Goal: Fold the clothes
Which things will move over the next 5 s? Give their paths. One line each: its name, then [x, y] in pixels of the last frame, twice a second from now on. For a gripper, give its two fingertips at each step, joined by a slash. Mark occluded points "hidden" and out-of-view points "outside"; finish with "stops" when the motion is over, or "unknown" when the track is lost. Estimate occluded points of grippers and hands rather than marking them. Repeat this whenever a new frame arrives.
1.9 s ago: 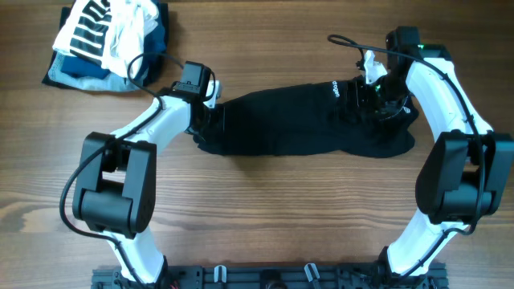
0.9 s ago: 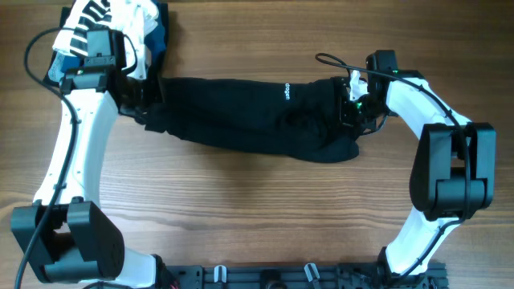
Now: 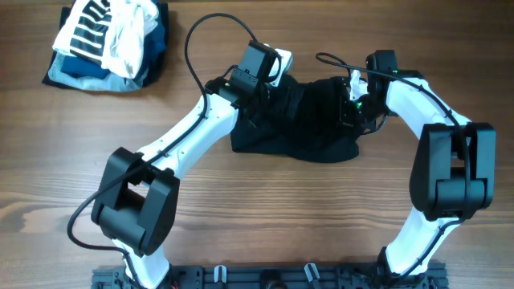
black garment: [296, 120] [298, 119] [298, 119] [298, 119] [333, 121] [326, 121] [321, 123] [311, 126] [306, 125] stops
robot's left gripper: [268, 88]/[301, 99] [206, 88]/[241, 88] [164, 100]/[200, 93] [164, 100]/[200, 93] [164, 100]/[200, 93] [164, 99]/[200, 92] [163, 99]/[199, 92] [159, 98]/[196, 92] [157, 98]/[194, 91] [215, 101]/[246, 99] [268, 130]/[301, 123]
robot's right gripper: [333, 123]/[333, 123] [356, 91]/[383, 100] [345, 111]/[375, 121] [351, 118]/[352, 118] [400, 103]/[401, 103] [322, 89]/[324, 88] [288, 120]/[290, 119] [262, 132]/[268, 129] [261, 99]/[297, 86] [351, 54]/[388, 62] [363, 54]/[399, 65]

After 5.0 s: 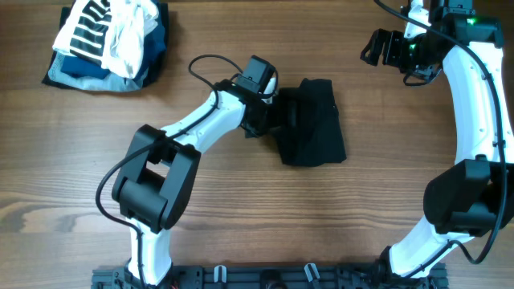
black garment: [308, 123] [314, 118] [250, 62] [143, 7] [116, 20] [107, 26] stops
robot's left gripper: [270, 130]/[302, 123] [303, 129]/[305, 128] [240, 52]/[242, 51] outside [108, 30]/[113, 21] [80, 46]/[100, 16] outside [94, 23]/[127, 8] [89, 26]/[124, 12] outside [64, 19]/outside
robot's right gripper: [363, 54]/[399, 65] [363, 55]/[399, 65] [363, 55]/[399, 65] [360, 66]/[396, 77] [359, 69]/[395, 79] [359, 65]/[395, 76] [360, 60]/[395, 70] [351, 65]/[387, 74] [351, 65]/[387, 74] [360, 45]/[398, 52] [430, 35]/[497, 31]

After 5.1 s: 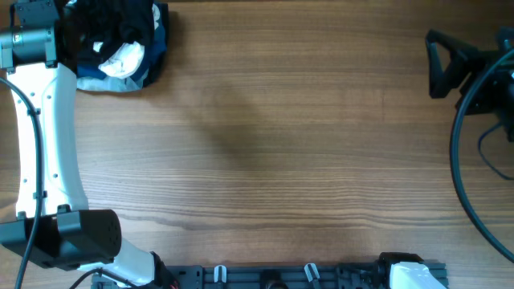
robot's left gripper: [66, 24]/[110, 3] [68, 28]/[111, 7] [68, 28]/[111, 7] [68, 28]/[111, 7] [68, 28]/[111, 7] [68, 28]/[111, 7] [83, 31]/[132, 24] [125, 138]/[169, 141] [128, 154]/[170, 154] [121, 154]/[164, 152] [121, 154]/[164, 152]
robot's right gripper: [431, 37]/[499, 33] [421, 57]/[487, 54] [379, 127]/[430, 121] [366, 148]/[413, 143] [362, 151]/[407, 145] stops

